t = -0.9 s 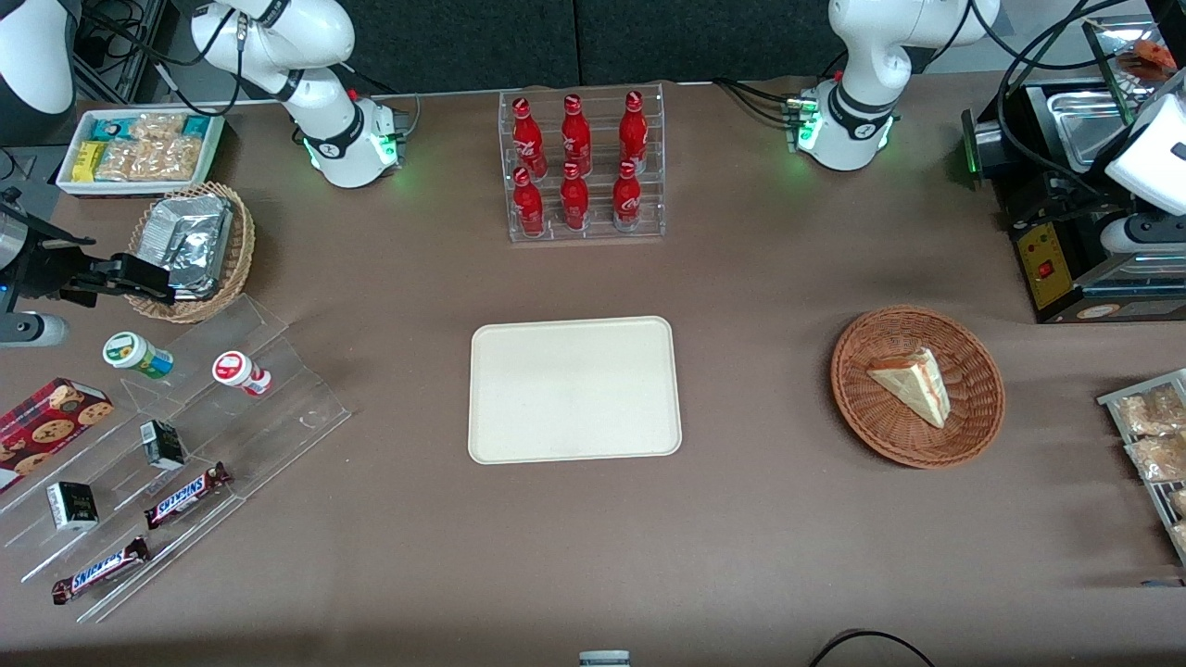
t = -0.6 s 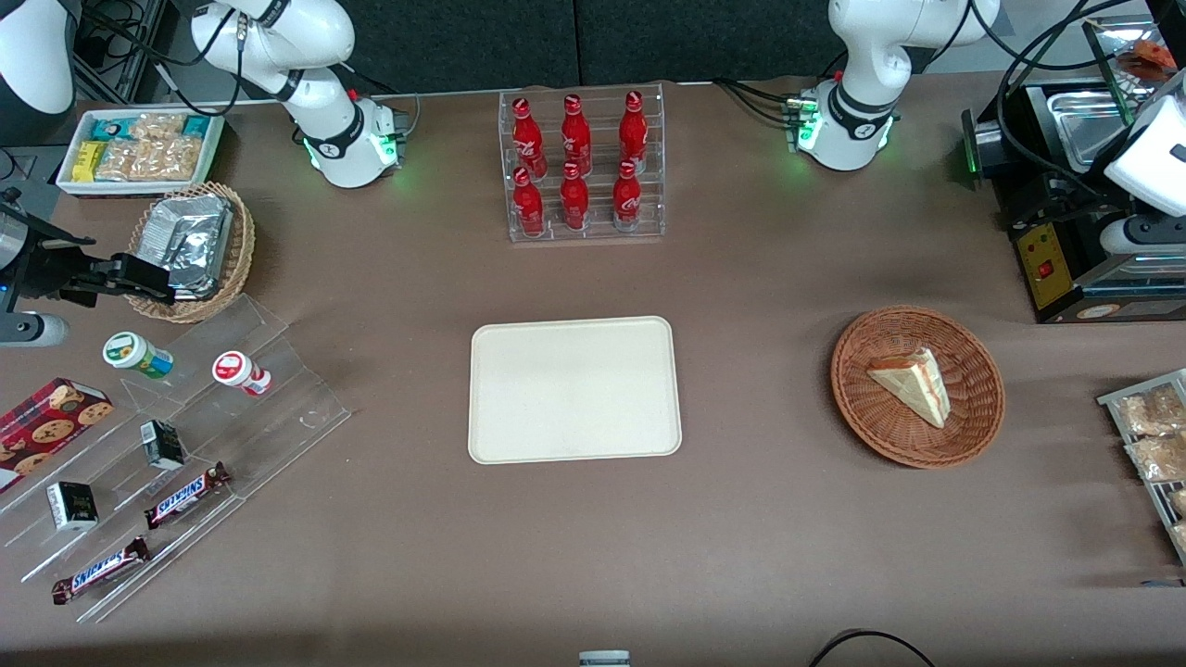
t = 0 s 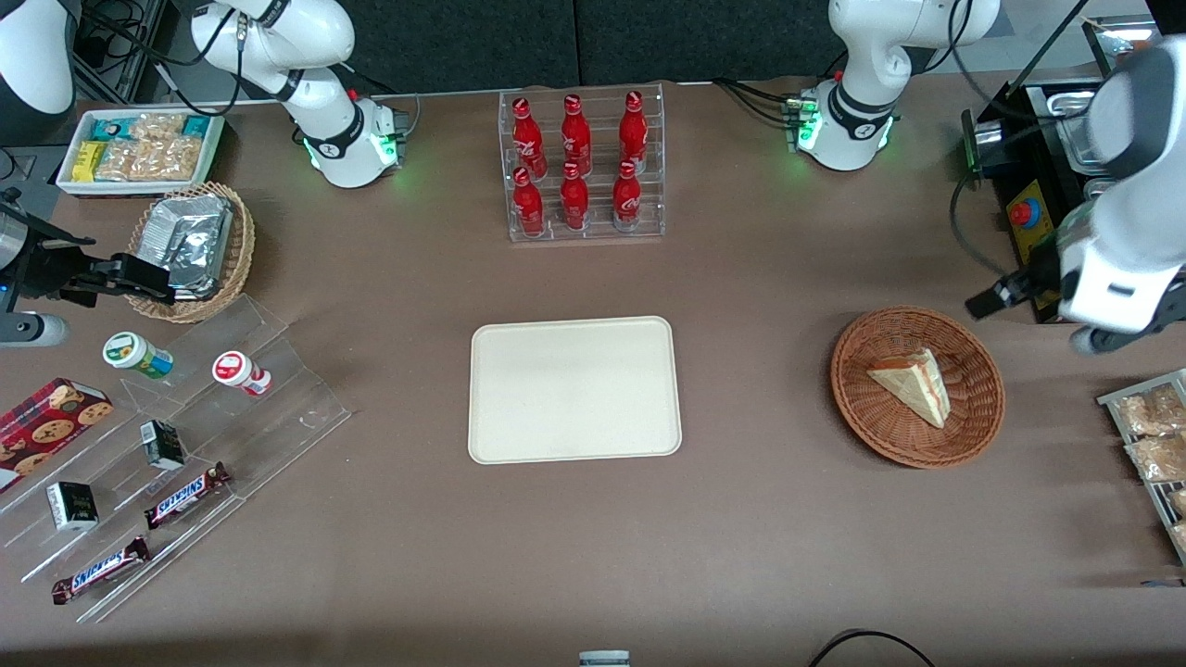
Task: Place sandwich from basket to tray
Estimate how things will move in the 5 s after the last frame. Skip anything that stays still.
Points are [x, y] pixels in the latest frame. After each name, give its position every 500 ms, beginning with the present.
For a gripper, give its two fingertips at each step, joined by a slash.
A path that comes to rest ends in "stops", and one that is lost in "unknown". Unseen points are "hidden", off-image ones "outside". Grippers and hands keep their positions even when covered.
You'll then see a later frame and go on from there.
triangular sandwich: [915, 385] [915, 385] [915, 385] [916, 386] [918, 391] [905, 390] [846, 382] [768, 380] [674, 383] [600, 389] [584, 396]
gripper: [972, 311]/[1030, 280] [925, 365]/[963, 325] [919, 380]/[949, 340] [902, 392]/[930, 354] [899, 393]/[919, 365] [916, 386]/[923, 377] [874, 375]/[882, 368] [728, 349]/[738, 344] [637, 350]/[647, 348] [596, 368]/[606, 368] [584, 383]/[593, 382]

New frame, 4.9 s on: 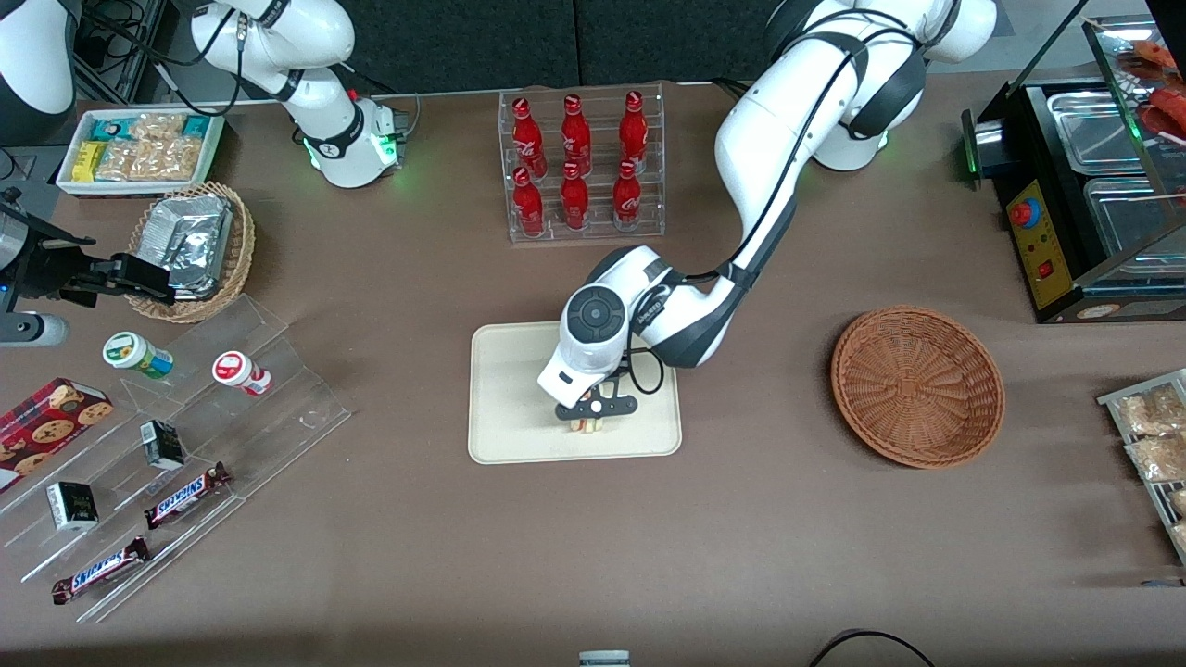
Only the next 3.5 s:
gripper: [584, 381]/[593, 380] [581, 383]/[596, 381] [574, 379]/[624, 370] [675, 372]/[734, 364] [811, 350]/[872, 347] [933, 293]/[1001, 289] [991, 253]/[1065, 247] [1001, 247]/[1077, 242]

